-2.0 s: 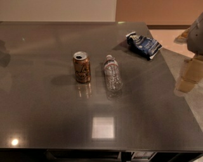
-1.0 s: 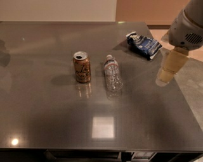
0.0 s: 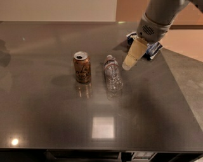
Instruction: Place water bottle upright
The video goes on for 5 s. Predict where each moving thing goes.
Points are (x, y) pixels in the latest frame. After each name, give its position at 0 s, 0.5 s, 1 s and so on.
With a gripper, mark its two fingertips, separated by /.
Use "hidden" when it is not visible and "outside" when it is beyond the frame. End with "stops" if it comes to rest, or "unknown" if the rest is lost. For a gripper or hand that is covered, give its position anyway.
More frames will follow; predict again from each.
clear plastic water bottle: (113, 74) (113, 74) (113, 74) (113, 74) (113, 74) (113, 74) (113, 74) (117, 72) (122, 68) (126, 62) (128, 56)
robot gripper with tan fingers: (125, 68)/(141, 37) (114, 65)/(139, 42) (105, 63)/(141, 47) (102, 64)/(139, 51) (99, 66)/(137, 55) (98, 68)/(134, 59) (99, 72)/(129, 64) (108, 72)/(123, 66) (112, 68)/(125, 62) (114, 63)/(126, 56) (116, 57)/(126, 49)

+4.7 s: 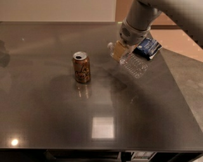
clear plastic water bottle: (128, 60) (129, 53) (129, 47) (127, 42) (125, 37) (123, 35) (123, 35) (126, 39) (129, 42) (131, 46) (132, 49)
robot gripper with tan fingers: (115, 61)/(126, 54) (117, 55)/(126, 47) (118, 50)/(125, 40) (117, 45)/(124, 34) (116, 41)/(122, 28) (115, 38)/(122, 24) (115, 38)/(123, 23) (119, 42)/(127, 28) (122, 45)/(131, 31) (124, 48)/(133, 35) (125, 50)/(135, 38)

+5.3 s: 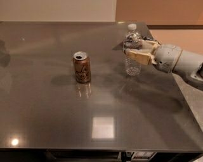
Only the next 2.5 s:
clear plastic water bottle: (133, 50) (132, 52) (132, 53) (132, 54) stops
robot gripper with tan fingers: (126, 52)/(136, 40) (126, 53)/(137, 42) (126, 54)/(137, 44) (127, 55)/(137, 45) stops

